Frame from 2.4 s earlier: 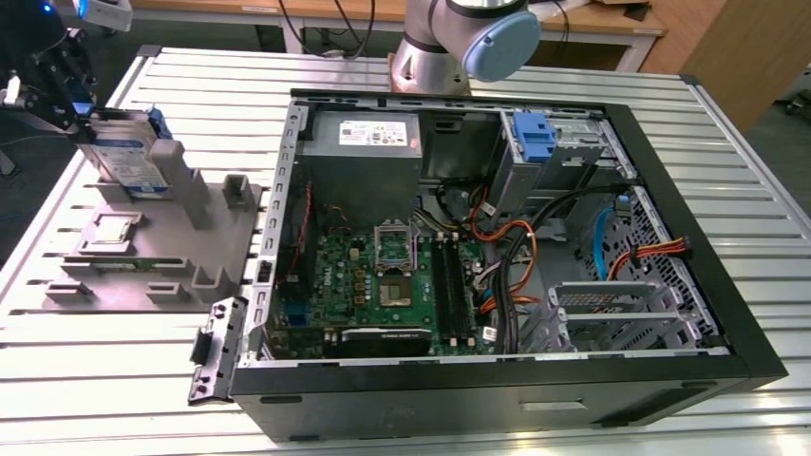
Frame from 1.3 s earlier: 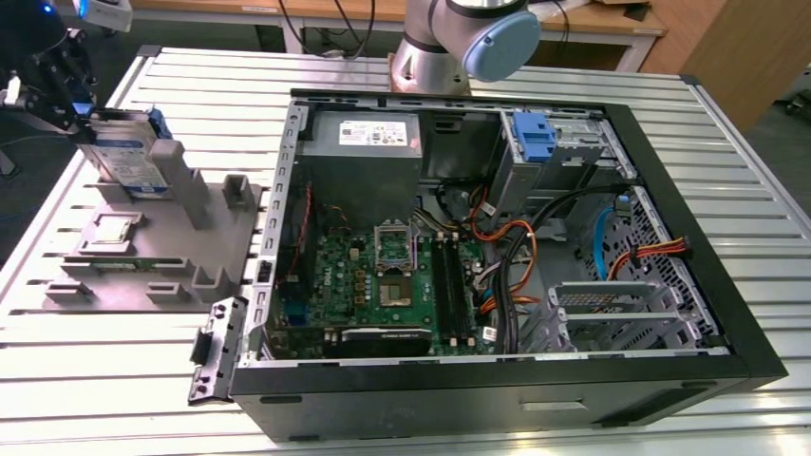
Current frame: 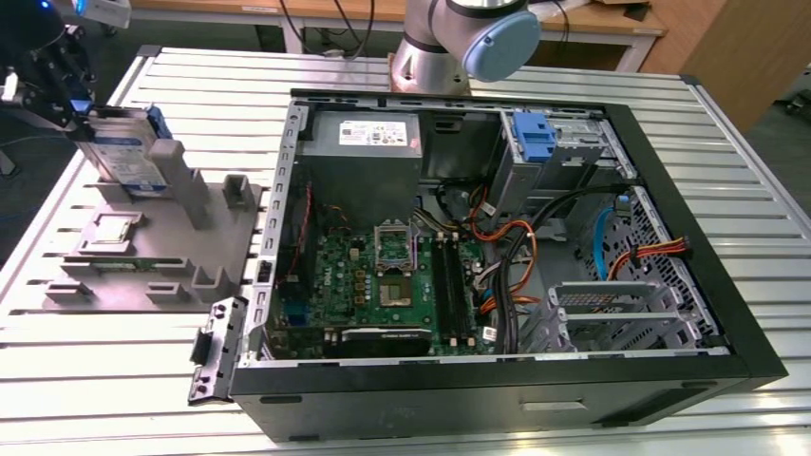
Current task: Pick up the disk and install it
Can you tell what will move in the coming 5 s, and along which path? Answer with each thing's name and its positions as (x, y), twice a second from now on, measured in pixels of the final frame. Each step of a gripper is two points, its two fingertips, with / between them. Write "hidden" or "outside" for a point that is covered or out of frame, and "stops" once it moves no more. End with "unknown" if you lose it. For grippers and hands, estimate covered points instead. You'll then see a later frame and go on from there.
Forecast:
hard disk in blue caddy: (130, 151) (129, 149) (128, 146) (127, 144) (126, 142) (125, 138) (124, 135) (122, 133) (121, 130) stops
gripper: (93, 123)/(84, 139) (92, 121)/(82, 137) (90, 118)/(81, 134) (88, 115)/(79, 131) (87, 112)/(77, 128) (85, 109)/(75, 125) (83, 106)/(73, 122) (81, 104)/(71, 120) (80, 101)/(69, 117) (78, 98)/(67, 114) (76, 95)/(65, 111)

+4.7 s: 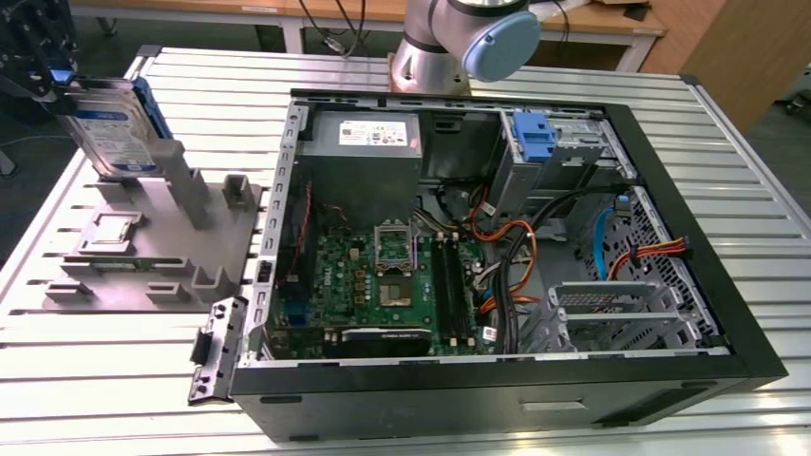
gripper: (77, 97)/(67, 113) (75, 93)/(64, 109) (73, 91)/(63, 107) (73, 90)/(62, 106) (72, 89)/(62, 105) (72, 88)/(61, 104) (71, 87)/(60, 103) stops

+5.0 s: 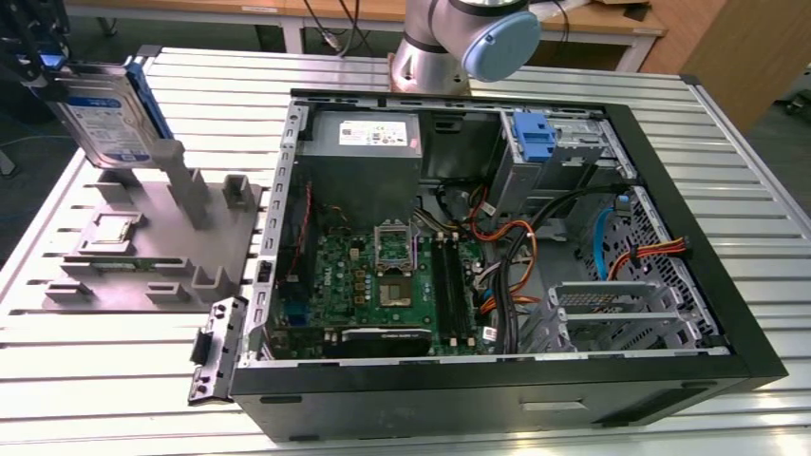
gripper: (68, 83)/(57, 99) (68, 82)/(57, 98) (67, 81)/(56, 97) (66, 79)/(55, 96) (65, 78)/(54, 94) (64, 76)/(53, 92) (62, 73)/(51, 90) (61, 71)/(50, 87) stops

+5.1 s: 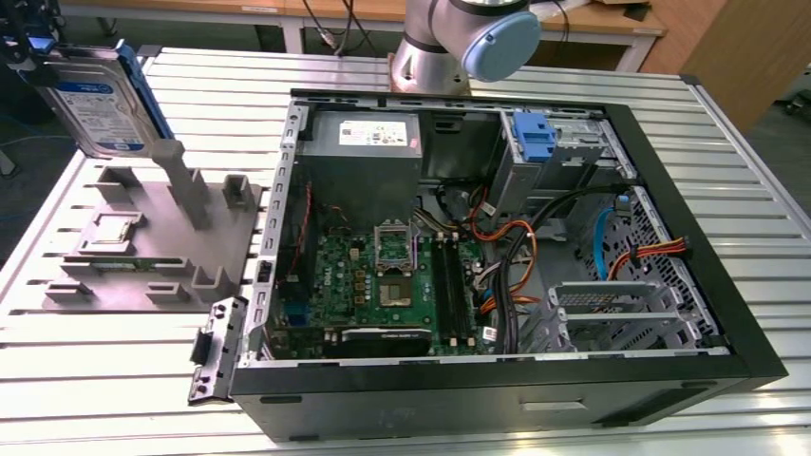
gripper: (59, 68)/(47, 84) (58, 66)/(46, 83) (57, 65)/(45, 81) (56, 64)/(44, 80) (55, 62)/(43, 79) (54, 61)/(42, 77) (53, 59)/(40, 75) stops

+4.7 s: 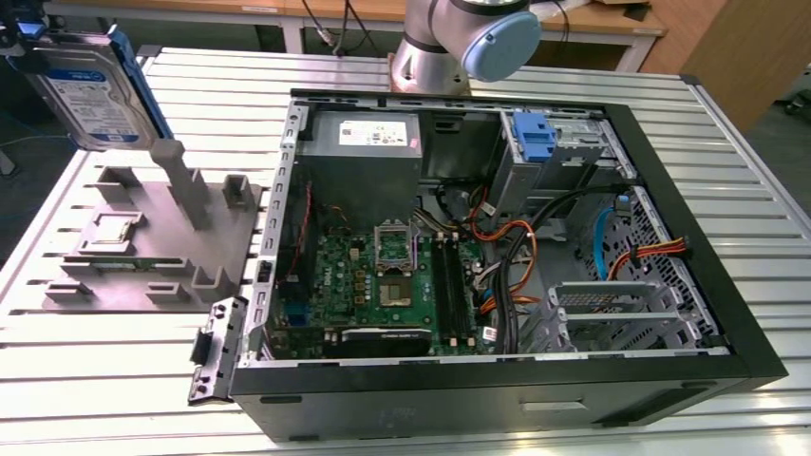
hard disk in blue caddy: (103, 91) (101, 90) (101, 89) (100, 87) (99, 85) (97, 82) stops
gripper: (50, 55)/(38, 71) (50, 54)/(37, 70) (49, 53)/(36, 69) (48, 51)/(35, 67) (46, 48)/(33, 64) (44, 45)/(31, 61) (43, 44)/(30, 60) stops

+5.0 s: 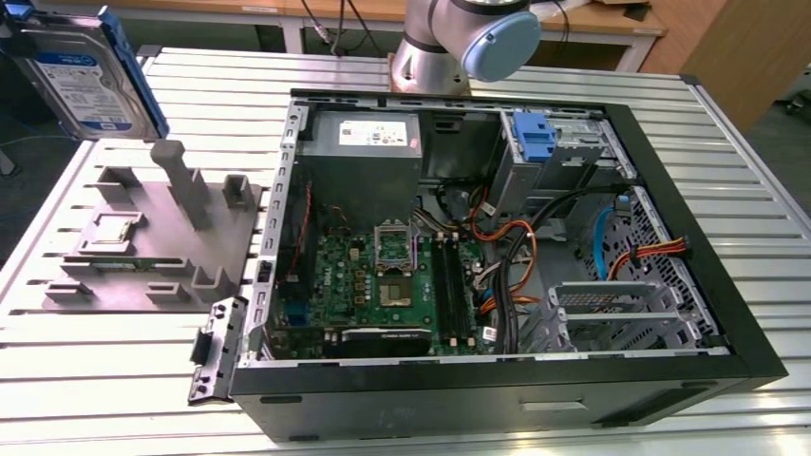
gripper: (40, 39)/(26, 55) (39, 38)/(26, 54) (39, 37)/(25, 53) (38, 36)/(24, 52) (37, 34)/(23, 50) (36, 33)/(22, 49) (35, 31)/(21, 47) (34, 30)/(20, 45) stops

